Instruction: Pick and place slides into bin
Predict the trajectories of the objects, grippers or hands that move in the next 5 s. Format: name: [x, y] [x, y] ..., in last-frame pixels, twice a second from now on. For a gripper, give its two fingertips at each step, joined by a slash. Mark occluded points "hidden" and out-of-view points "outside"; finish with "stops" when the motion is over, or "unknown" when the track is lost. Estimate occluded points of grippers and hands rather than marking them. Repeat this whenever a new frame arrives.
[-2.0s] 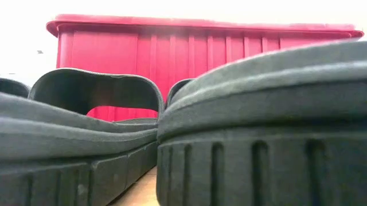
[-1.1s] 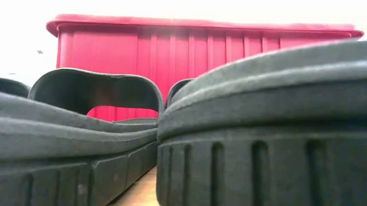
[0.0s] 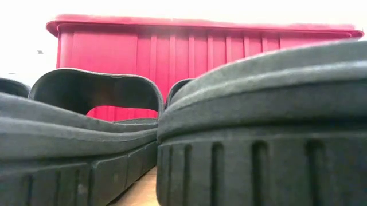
black robot gripper: outside outside outside outside outside outside outside outside outside [234, 32]/[245, 33] [248, 53]/[265, 54]

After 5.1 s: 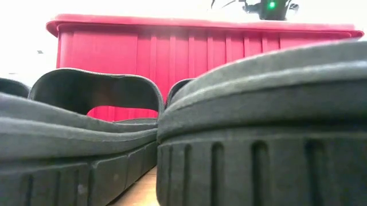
black robot gripper: [251, 58]/[270, 60] [241, 66]/[261, 67] [239, 74]/[259, 75] [246, 80]/[260, 80] [248, 76]/[254, 76] [243, 57]/[248, 57] [241, 25]/[246, 25] outside outside outside outside

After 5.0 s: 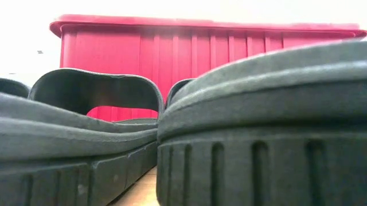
red slide sandal: hidden hidden hidden hidden [251, 4] [253, 14] [257, 22] hidden hidden [251, 17] [247, 10]
black robot gripper: outside outside outside outside [243, 10]/[246, 9] [243, 21]/[247, 20] [246, 37]/[250, 37] [246, 60]/[250, 60] [246, 49]/[250, 49] [243, 23]/[248, 22] [240, 16]/[244, 15]

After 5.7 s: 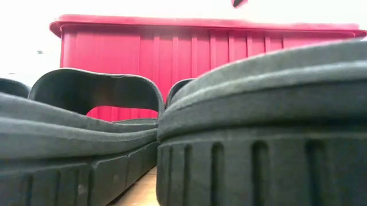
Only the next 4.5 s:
red slide sandal: [240, 2] hidden hidden hidden hidden hidden hidden [252, 10] [252, 18] [264, 21]
black robot gripper: [234, 7]/[237, 6] outside outside outside outside outside outside outside outside [255, 25]/[260, 25]

